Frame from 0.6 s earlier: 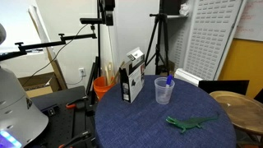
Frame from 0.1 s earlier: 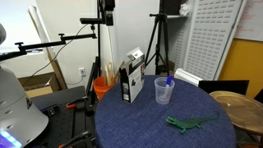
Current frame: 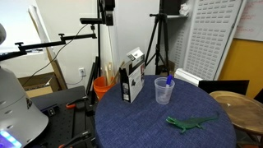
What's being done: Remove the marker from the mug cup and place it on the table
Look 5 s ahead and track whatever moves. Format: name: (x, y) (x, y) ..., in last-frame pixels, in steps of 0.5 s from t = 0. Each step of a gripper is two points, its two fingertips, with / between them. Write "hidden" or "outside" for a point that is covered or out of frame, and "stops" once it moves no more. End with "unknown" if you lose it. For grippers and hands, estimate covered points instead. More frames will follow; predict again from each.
gripper: (111, 26)/(106, 24) (115, 25)/(109, 24) (134, 39)/(126, 36) (155, 53)/(144, 49) (180, 64)/(166, 58) (188, 73)/(173, 67) (184, 74)/(170, 69) (180, 76)/(167, 70) (178, 79)/(165, 72) (174, 80)/(166, 76) (172, 80)/(169, 78)

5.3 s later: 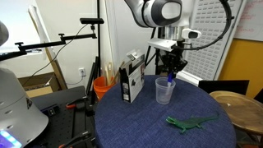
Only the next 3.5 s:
blue-capped marker: (169, 85) (169, 77) (173, 74) (183, 78) (184, 90) (182, 100) (164, 111) (160, 117)
gripper: (174, 77)/(171, 76) (172, 69)/(169, 68) (180, 60)/(176, 58) (195, 61)/(190, 59) (192, 82)/(188, 79) (189, 93)/(185, 90) (195, 93)/(183, 85) (197, 82)/(181, 73)

